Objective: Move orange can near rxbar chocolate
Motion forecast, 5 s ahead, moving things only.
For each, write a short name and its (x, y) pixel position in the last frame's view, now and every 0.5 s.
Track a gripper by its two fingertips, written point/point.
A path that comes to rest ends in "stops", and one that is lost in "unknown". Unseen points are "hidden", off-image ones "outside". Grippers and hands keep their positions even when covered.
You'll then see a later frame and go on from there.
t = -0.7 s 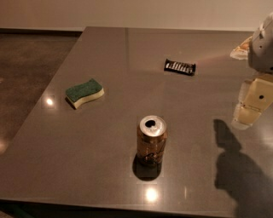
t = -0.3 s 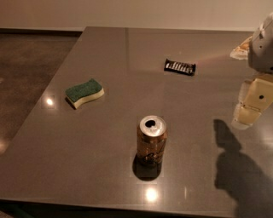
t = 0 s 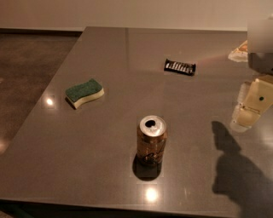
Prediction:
orange can: (151, 141) (151, 141) (151, 141) (151, 141) (151, 141) (151, 140) (151, 139) (166, 124) (171, 116) (177, 105) (189, 83)
robot gripper: (238, 128)/(229, 57) (223, 140)/(212, 67) (203, 151)/(192, 76) (180, 161)/(170, 85) (158, 171)/(148, 94) (150, 166)/(143, 102) (145, 149)/(143, 116) (158, 132)/(158, 102) (163, 124)/(164, 95) (168, 111)/(171, 84) (180, 86)/(185, 65)

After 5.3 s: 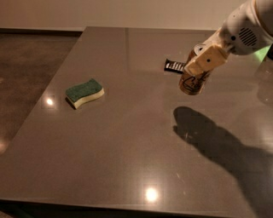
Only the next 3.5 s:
orange can: (197, 69) (202, 65) (203, 63) (202, 63) (198, 66) (196, 66) stops
robot gripper: (188, 71)/(194, 53) (193, 64)/(199, 49) (194, 61)/(200, 48) (193, 61)/(199, 49) (192, 63)/(196, 51) (189, 64)/(194, 52) (185, 67)/(195, 50) (182, 69)/(196, 48)

